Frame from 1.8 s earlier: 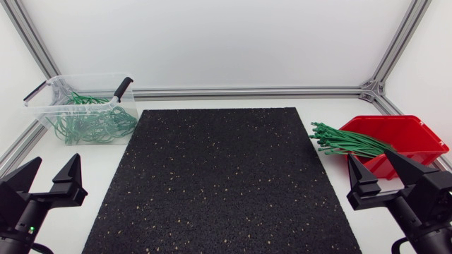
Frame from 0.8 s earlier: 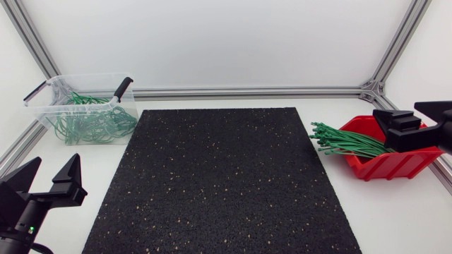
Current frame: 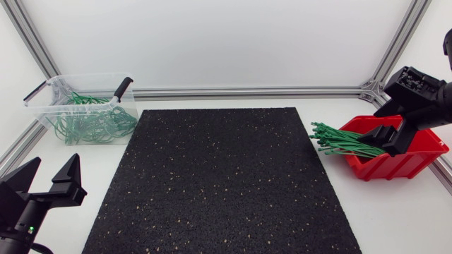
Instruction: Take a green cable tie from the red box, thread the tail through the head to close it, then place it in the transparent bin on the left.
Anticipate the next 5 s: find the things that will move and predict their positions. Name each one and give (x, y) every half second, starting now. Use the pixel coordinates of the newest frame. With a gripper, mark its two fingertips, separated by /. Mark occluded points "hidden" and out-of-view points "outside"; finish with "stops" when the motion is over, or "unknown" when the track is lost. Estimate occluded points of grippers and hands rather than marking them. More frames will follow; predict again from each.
green cable tie: (355, 146) (355, 146) (355, 146) (355, 146) (355, 146) (355, 146) (358, 150) (353, 165) (317, 175) (285, 191) (258, 192)
robot's left gripper: (41, 158)/(82, 155) (42, 159)/(83, 155) (42, 158)/(84, 155) (43, 159)/(84, 156) (43, 159)/(84, 156) (43, 159)/(84, 156) (42, 159)/(83, 156) (41, 160)/(82, 156) (59, 165)/(95, 162) (83, 143)/(112, 142) (150, 137)/(164, 146)
robot's right gripper: (354, 142)/(373, 116) (348, 167)/(353, 141) (343, 167)/(346, 150) (340, 163)/(341, 152) (341, 159)/(342, 154) (343, 157)/(343, 157) (343, 154)/(343, 154) (318, 136)/(318, 136) (274, 152)/(274, 152) (243, 155)/(243, 155) (221, 152)/(221, 152)

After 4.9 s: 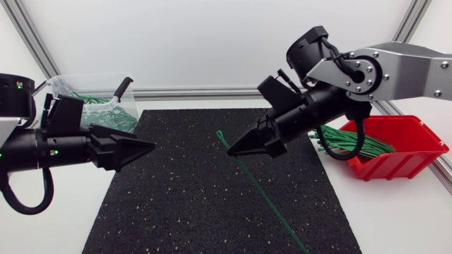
green cable tie: (263, 193) (238, 185) (231, 186) (230, 176) (229, 178) (229, 179) (229, 180) (230, 179) (229, 179) (220, 181) (212, 181)
robot's left gripper: (136, 139)/(156, 148) (166, 130)/(173, 138) (189, 122)/(192, 131) (207, 123)/(211, 127) (209, 118)/(211, 119) (213, 115)/(214, 116) (215, 117)/(216, 117) stops
robot's right gripper: (226, 155)/(226, 155) (208, 144)/(208, 144) (206, 138)/(206, 138) (206, 125)/(206, 125) (207, 127)/(207, 127) (207, 128)/(207, 128) (208, 128)/(208, 128) (210, 127)/(210, 127) (210, 126)/(210, 126) (206, 130)/(206, 130) (203, 137)/(205, 136)

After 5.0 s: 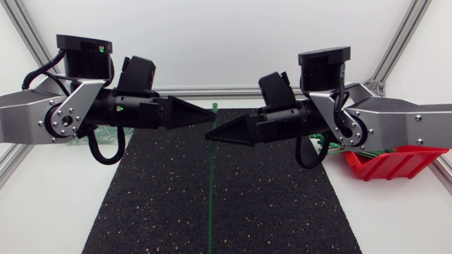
green cable tie: (212, 181) (199, 181) (191, 181) (185, 181) (182, 181) stops
robot's left gripper: (216, 118)/(216, 119) (205, 121)/(205, 121) (192, 124)/(192, 124) (187, 124)/(187, 124) (185, 126)/(185, 126) (183, 120)/(183, 120) (177, 115)/(177, 115) stops
robot's right gripper: (203, 137)/(205, 136) (213, 171)/(222, 154) (233, 206)/(237, 176) (240, 212)/(245, 174) (230, 208)/(226, 164) (217, 199)/(208, 159) (206, 210)/(190, 181) (194, 230)/(174, 210) (185, 236)/(165, 228) (188, 230)/(171, 225) (184, 228)/(179, 226)

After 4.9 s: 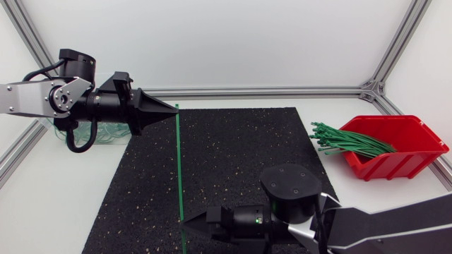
green cable tie: (181, 181) (180, 181) (182, 182) (181, 187) (178, 194) (174, 199) (174, 182) (177, 180) (195, 176) (212, 175) (223, 176)
robot's left gripper: (179, 114)/(179, 114) (179, 114)/(179, 114) (177, 114)/(177, 114) (172, 122)/(172, 122) (177, 136)/(177, 136) (178, 139)/(178, 139) (179, 139)/(179, 139) (187, 143)/(187, 143) (195, 150)/(195, 150) (204, 126)/(204, 127) (210, 126)/(210, 126)
robot's right gripper: (185, 227)/(179, 225) (180, 231)/(178, 230) (178, 226)/(178, 226) (174, 228)/(174, 228) (173, 237)/(173, 237) (159, 249)/(159, 249) (161, 203)/(161, 203) (160, 188)/(160, 188) (178, 177)/(178, 177) (195, 160)/(195, 160) (209, 160)/(209, 160)

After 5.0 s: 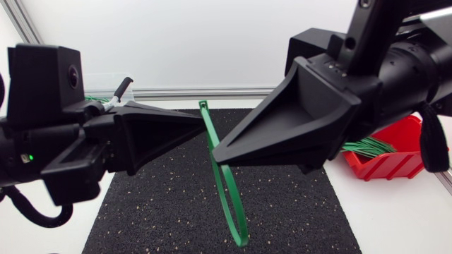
green cable tie: (224, 176) (220, 173) (218, 173) (217, 174) (216, 172) (215, 170) (215, 172) (214, 173) (213, 174) (213, 175) (215, 179)
robot's left gripper: (210, 125)/(210, 126) (206, 122)/(206, 122) (205, 129)/(205, 129) (206, 130)/(206, 130) (206, 131)/(206, 131) (206, 135)/(206, 135) (209, 142)/(209, 142) (201, 139)/(201, 139) (199, 148)/(199, 148) (207, 155)/(207, 155) (208, 156)/(209, 156)
robot's right gripper: (209, 160)/(209, 160) (203, 159)/(203, 159) (202, 158)/(202, 158) (200, 151)/(200, 151) (200, 145)/(200, 145) (200, 139)/(200, 139) (198, 128)/(198, 128) (204, 114)/(207, 125) (204, 111)/(210, 127) (200, 115)/(205, 129) (193, 138)/(197, 145)

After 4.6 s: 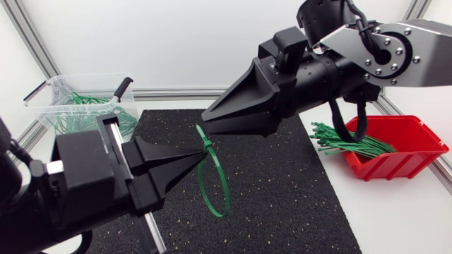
green cable tie: (213, 175) (215, 180) (218, 185) (199, 166) (181, 147) (162, 128) (75, 79) (71, 61) (86, 95) (88, 116) (88, 116)
robot's left gripper: (207, 156)/(207, 156) (209, 157)/(209, 157) (215, 166)/(215, 167) (212, 167)/(212, 167) (215, 172)/(215, 172) (153, 115)/(153, 115) (64, 69)/(64, 69) (44, 36)/(44, 36) (70, 89)/(91, 89) (28, 62)/(69, 63) (34, 104)/(77, 102)
robot's right gripper: (198, 119)/(203, 132) (194, 140)/(197, 144) (199, 142)/(199, 142) (193, 144)/(193, 144) (194, 149)/(194, 149) (214, 150)/(229, 157) (225, 153)/(244, 154) (234, 161)/(255, 157) (244, 167)/(264, 160) (278, 148)/(301, 139) (322, 150)/(353, 139)

